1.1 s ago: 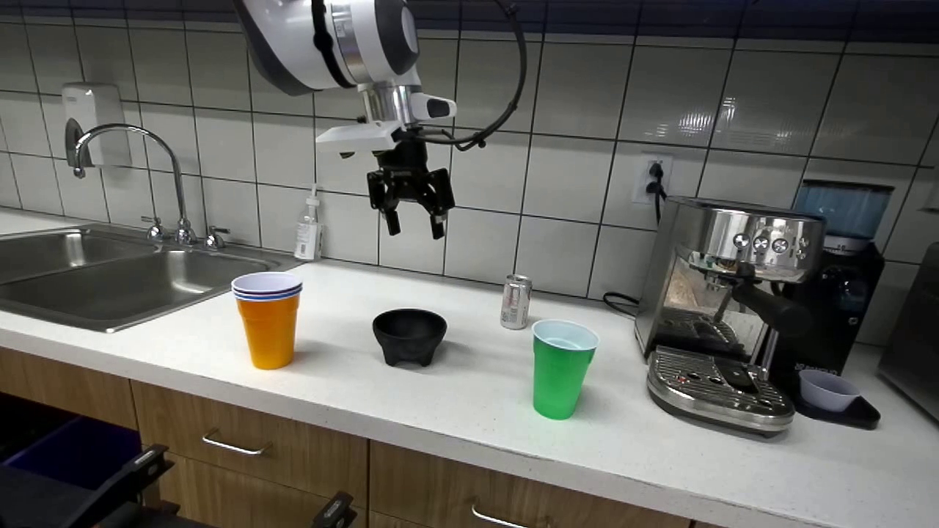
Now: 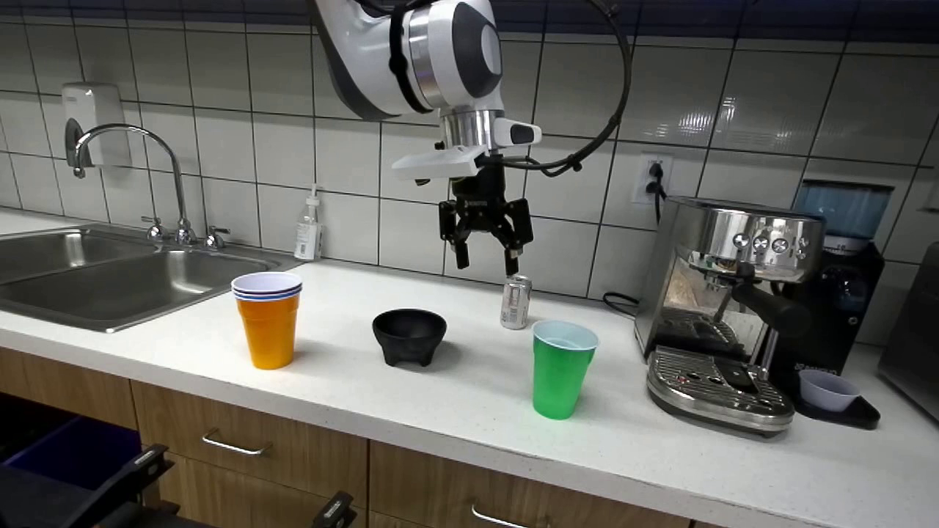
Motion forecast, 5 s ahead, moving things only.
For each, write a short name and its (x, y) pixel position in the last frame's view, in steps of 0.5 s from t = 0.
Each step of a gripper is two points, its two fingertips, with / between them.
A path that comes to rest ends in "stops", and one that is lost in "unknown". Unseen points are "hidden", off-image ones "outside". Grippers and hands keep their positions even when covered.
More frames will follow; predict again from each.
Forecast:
green plastic cup: (562, 368) (562, 368) (562, 368) (559, 367) (556, 365) (551, 357) (527, 320) (483, 271) (431, 241) (387, 229) (356, 221)
gripper: (512, 274)/(464, 269) (535, 302)/(486, 296) (553, 326)/(503, 318) (549, 343)/(511, 334) (538, 344)/(527, 341) (536, 340)/(534, 339) (512, 305)/(510, 305) (467, 254)/(465, 254) (415, 226)/(412, 226) (370, 216)/(368, 216) (338, 208)/(336, 208)

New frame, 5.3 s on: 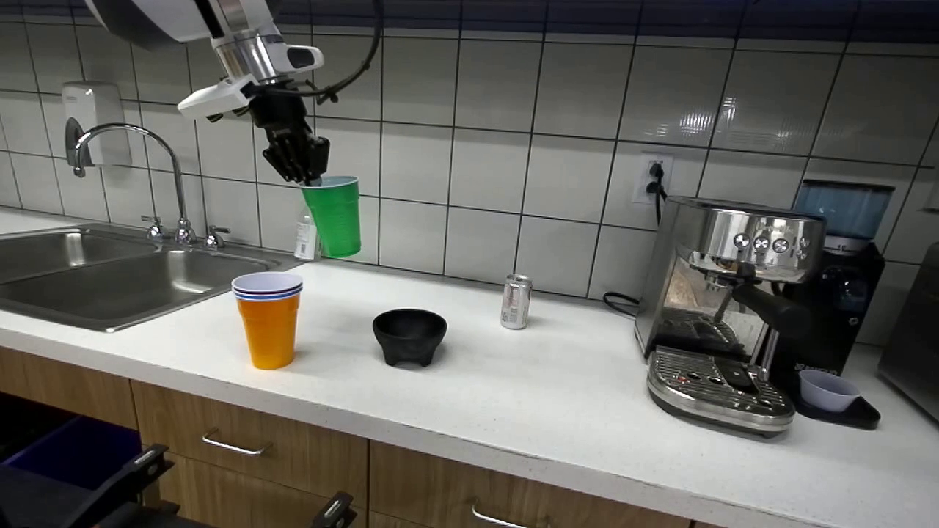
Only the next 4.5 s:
green plastic cup: (335, 216) (307, 218) (280, 221) (257, 225) (254, 233) (259, 260) (263, 288) (267, 310) stops
gripper: (320, 201)/(318, 201) (293, 199)/(291, 199) (260, 200)/(259, 200) (249, 206)/(248, 206) (247, 214)/(246, 214) (250, 222)/(249, 222) (254, 227)/(249, 228) (257, 222)/(242, 223) (255, 217)/(239, 219) (253, 211)/(239, 212)

